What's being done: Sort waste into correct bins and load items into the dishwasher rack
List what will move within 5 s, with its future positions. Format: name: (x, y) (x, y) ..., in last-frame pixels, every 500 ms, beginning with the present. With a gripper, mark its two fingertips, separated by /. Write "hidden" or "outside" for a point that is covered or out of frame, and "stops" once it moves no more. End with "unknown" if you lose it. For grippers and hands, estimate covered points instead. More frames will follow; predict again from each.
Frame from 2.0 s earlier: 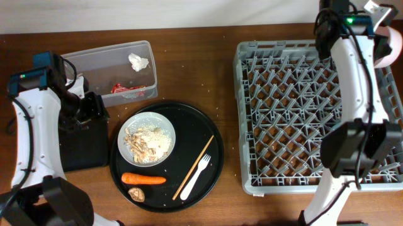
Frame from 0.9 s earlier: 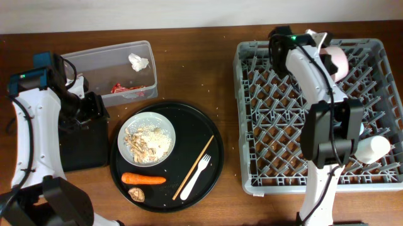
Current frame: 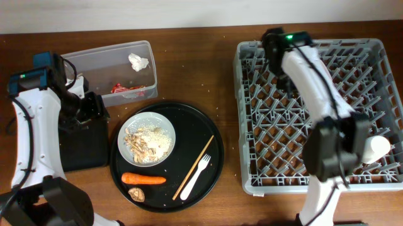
grey plate: (146, 139) (146, 139) (146, 139) (146, 139) (146, 139) (147, 138) (151, 135) (146, 137) (138, 138) (122, 136) (106, 134)
rice and food scraps: (147, 144) (147, 144) (147, 144) (147, 144) (147, 144) (148, 143) (151, 141) (146, 142) (139, 143) (123, 142) (107, 141)
round black tray: (167, 156) (167, 156) (167, 156) (167, 156) (167, 156) (167, 156) (168, 157) (164, 159) (160, 160) (156, 160) (152, 161)
rectangular black bin: (64, 145) (64, 145) (64, 145) (64, 145) (64, 145) (64, 145) (63, 145) (61, 145) (58, 146) (54, 146) (50, 146)
orange carrot: (143, 180) (143, 180) (143, 180) (143, 180) (143, 180) (142, 178) (139, 174) (135, 177) (133, 178) (128, 179) (124, 180)
brown walnut-like scrap: (137, 195) (137, 195) (137, 195) (137, 195) (137, 195) (135, 193) (130, 188) hidden hidden hidden hidden
wooden chopstick: (193, 168) (193, 168) (193, 168) (193, 168) (193, 168) (193, 169) (190, 174) (185, 175) (184, 173) (180, 174) (176, 175)
white plastic fork: (195, 177) (195, 177) (195, 177) (195, 177) (195, 177) (194, 178) (189, 184) (186, 184) (184, 183) (180, 184) (176, 185)
robot's left gripper: (90, 125)/(109, 117) (93, 126)/(116, 117) (135, 116)/(165, 115) (163, 125)/(192, 129) (168, 133)/(191, 135) (174, 135)/(189, 137) (179, 139)/(182, 140) (174, 140)/(176, 140) (168, 142)/(168, 142) (155, 145)/(155, 145) (143, 134)/(143, 134)
robot's right gripper: (303, 89)/(314, 90) (331, 96)/(359, 108) (320, 114)/(347, 124) (310, 138)/(336, 148) stops

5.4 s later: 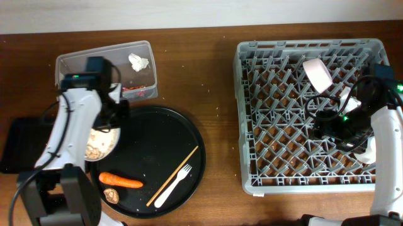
grey plate: (93, 133) (81, 132) (71, 129) (65, 121) (60, 111) (60, 113) (72, 118) (130, 120) (161, 128) (167, 138) (168, 142)
rice and food scraps: (94, 140) (81, 145) (70, 148) stops
robot's left gripper: (121, 126)/(121, 126) (99, 121)/(99, 121) (83, 116)/(83, 116) (66, 114)/(66, 114) (61, 107)/(61, 107) (61, 107)/(61, 107) (61, 108)/(61, 108) (120, 112)/(120, 112) (179, 129)/(179, 129) (194, 145)/(194, 145) (169, 131)/(186, 135)

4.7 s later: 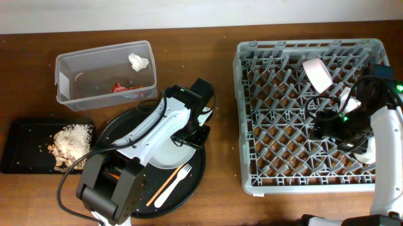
grey plate: (168, 142) (168, 142) (168, 142) (168, 142) (169, 142) (179, 135) (205, 109) hidden hidden hidden hidden
wooden chopstick: (173, 176) (173, 176) (173, 176) (173, 176) (174, 176) (180, 177) stops
white plastic fork: (173, 186) (173, 186) (173, 186) (173, 186) (174, 186) (179, 186) stops
robot's left gripper: (189, 143)/(200, 147) (121, 122)/(149, 119) (78, 133)/(108, 120) stops
robot's right gripper: (310, 138)/(337, 147) (284, 134)/(313, 138) (199, 150)/(226, 142) (183, 152)/(198, 151) (190, 149)/(196, 149) (203, 138)/(203, 138) (267, 95)/(267, 95) (352, 73)/(352, 73) (332, 80)/(332, 80) (289, 91)/(299, 90) (276, 100)/(297, 99)

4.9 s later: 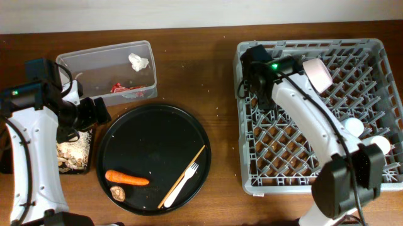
round black tray: (154, 159) (154, 159) (154, 159) (153, 159) (153, 159) (157, 160) (174, 162) (186, 162) (182, 161) (170, 159) (170, 159)
orange carrot: (127, 178) (127, 178) (127, 178) (126, 178) (126, 178) (130, 179) (149, 184) (162, 185) (160, 185) (150, 184) (153, 186)
brown walnut-like scrap: (118, 193) (118, 193) (118, 193) (118, 193) (117, 193) (121, 194) (142, 199) (157, 201) (155, 201) (147, 201) (151, 202)
wooden chopstick: (181, 176) (181, 176) (181, 176) (181, 176) (180, 176) (184, 176) (202, 177) (215, 174) (213, 172) (202, 165) (204, 164)
white plastic fork: (181, 185) (181, 185) (181, 185) (181, 185) (180, 185) (184, 185) (204, 185) (218, 184) (215, 182) (205, 173) (208, 172)
white cup: (372, 149) (372, 149) (372, 149) (372, 149) (372, 149) (372, 149) (374, 148) (380, 144) stops
robot's left gripper: (80, 132)/(110, 119) (93, 131)/(123, 120) (93, 133)/(124, 122) stops
robot's right gripper: (277, 102)/(293, 100) (249, 118)/(280, 118) (181, 174)/(208, 172) (181, 183)/(207, 181) (177, 171)/(200, 168) (182, 176)/(204, 174) (212, 156)/(233, 155) (216, 165)/(238, 164) (206, 183)/(228, 183) (201, 170)/(214, 171) (208, 162)/(216, 163)

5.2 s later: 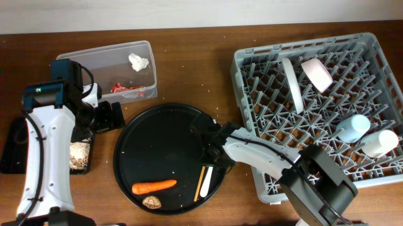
orange carrot: (154, 186) (162, 190) (167, 191) stops
brown walnut-like scrap: (152, 202) (164, 205) (173, 206) stops
wooden chopstick: (205, 163) (185, 158) (187, 157) (187, 157) (188, 158) (188, 158) (188, 158) (188, 158) (188, 158) (189, 157) (194, 157)
white plastic fork: (209, 171) (213, 163) (216, 157) (218, 155) (230, 143) (270, 134) (259, 144) (251, 148) stops
light blue cup: (353, 129) (353, 129) (353, 129) (353, 129) (353, 129) (353, 129) (350, 131) (344, 134) stops
white cup: (380, 144) (380, 144) (380, 144) (380, 144) (380, 144) (380, 144) (375, 148) (369, 153) stops
robot's right gripper: (210, 161)/(218, 161) (210, 151)/(220, 152) (213, 145)/(221, 145) (217, 147)/(224, 147) (229, 127)/(236, 127) (264, 120)/(271, 119) (252, 131)/(269, 129) (248, 126)/(266, 124) (206, 142)/(223, 138) (185, 161)/(197, 158) (188, 160)/(200, 158)

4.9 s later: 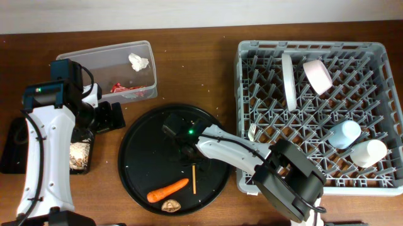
orange carrot: (167, 190) (167, 190) (167, 190) (167, 190) (167, 190) (167, 190) (167, 190) (167, 189) (165, 183) (163, 176) (158, 172)
wooden chopstick: (193, 157) (196, 157) (203, 156) hidden hidden hidden (245, 129) stops
robot's left gripper: (93, 134)/(124, 124) (93, 134)/(124, 124) (93, 134)/(124, 124) (93, 134)/(124, 124) (93, 135)/(124, 125) (99, 139)/(131, 129) (145, 171)/(175, 157) (164, 207)/(182, 180) (156, 197)/(172, 170) (159, 183)/(170, 165) (157, 174)/(160, 169)
robot's right gripper: (188, 160)/(199, 158) (193, 160)/(198, 159) (204, 158)/(204, 158) (251, 125)/(251, 125) (247, 136)/(257, 136) (255, 126)/(274, 128) (290, 128)/(312, 133) (292, 129)/(314, 133) (292, 133)/(314, 136) stops

